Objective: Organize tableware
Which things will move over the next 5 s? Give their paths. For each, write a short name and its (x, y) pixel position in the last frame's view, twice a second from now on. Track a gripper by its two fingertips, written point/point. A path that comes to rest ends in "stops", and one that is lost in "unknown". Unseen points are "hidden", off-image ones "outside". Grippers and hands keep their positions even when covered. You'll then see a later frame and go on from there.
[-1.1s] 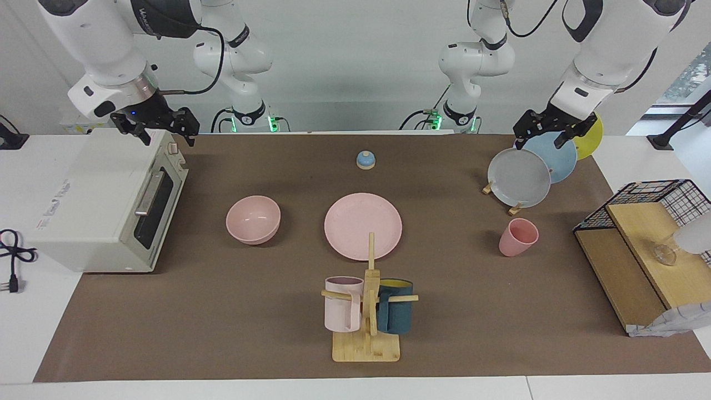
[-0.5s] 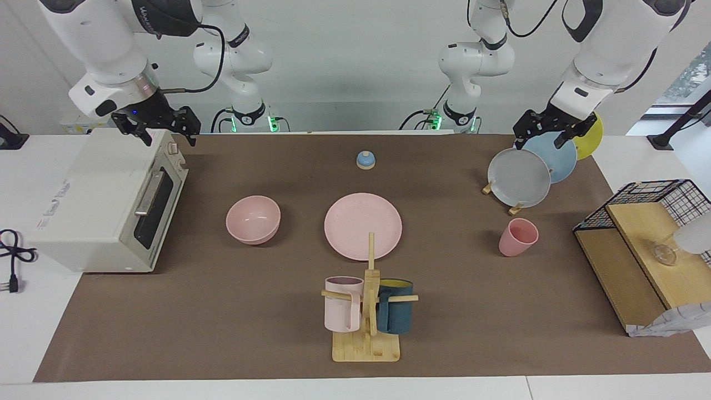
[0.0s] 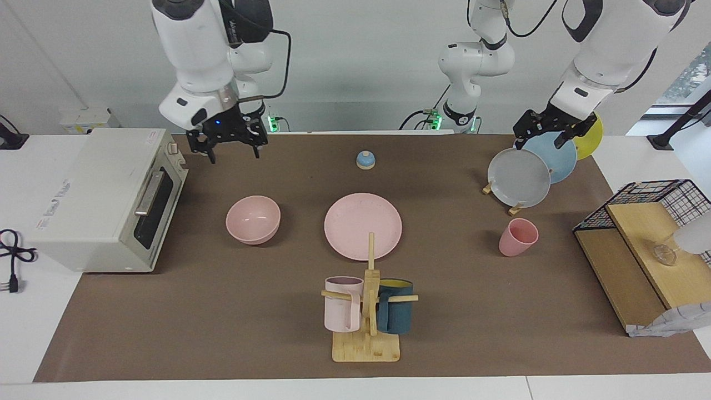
pink bowl: (253, 220) (253, 220) (253, 220) (265, 215) (301, 205) (364, 209) stops
pink cup without handle: (518, 237) (518, 237) (518, 237) (518, 237) (518, 237) (518, 237) (518, 237) (518, 237) (517, 236) (509, 210) (447, 186)
robot's left gripper: (520, 147)/(557, 146) (520, 147)/(557, 146) (518, 147)/(555, 146) (518, 147)/(554, 146) (519, 161)/(554, 160) (504, 223)/(536, 221) (498, 229)/(529, 227) (492, 231)/(520, 229) (500, 232)/(506, 232) (512, 214)/(514, 214) (434, 174)/(435, 174)
robot's right gripper: (224, 167)/(264, 163) (253, 218)/(285, 213) (268, 218)/(288, 215) (287, 207)/(288, 207) (362, 193)/(363, 193) (389, 208)/(390, 208) (391, 208)/(392, 208) (388, 212)/(389, 212) (373, 213)/(397, 211) (324, 182)/(362, 181) (225, 164)/(267, 162)

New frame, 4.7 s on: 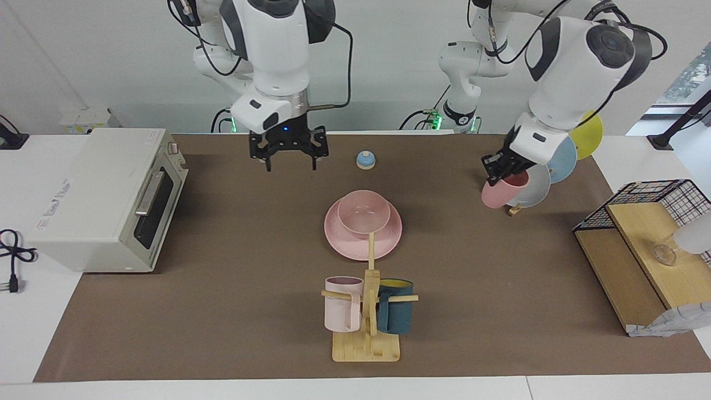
pink cup without handle: (503, 189) (398, 185) (383, 196) (370, 206) (366, 207) stops
robot's left gripper: (490, 183)/(492, 183) (380, 185)/(382, 184) (359, 201)/(361, 200) (355, 206)/(356, 206) (352, 208)/(353, 208) (344, 210)/(365, 204) (393, 183)/(426, 174) (516, 153)/(551, 149) (519, 166)/(554, 163) (523, 138)/(558, 135) (521, 137)/(555, 134)
robot's right gripper: (272, 169)/(313, 168) (194, 163)/(236, 162) (171, 154)/(213, 153) (171, 150)/(211, 150) (159, 155)/(198, 155) (162, 154)/(202, 154) (159, 150)/(199, 150) (147, 148)/(187, 150) stops

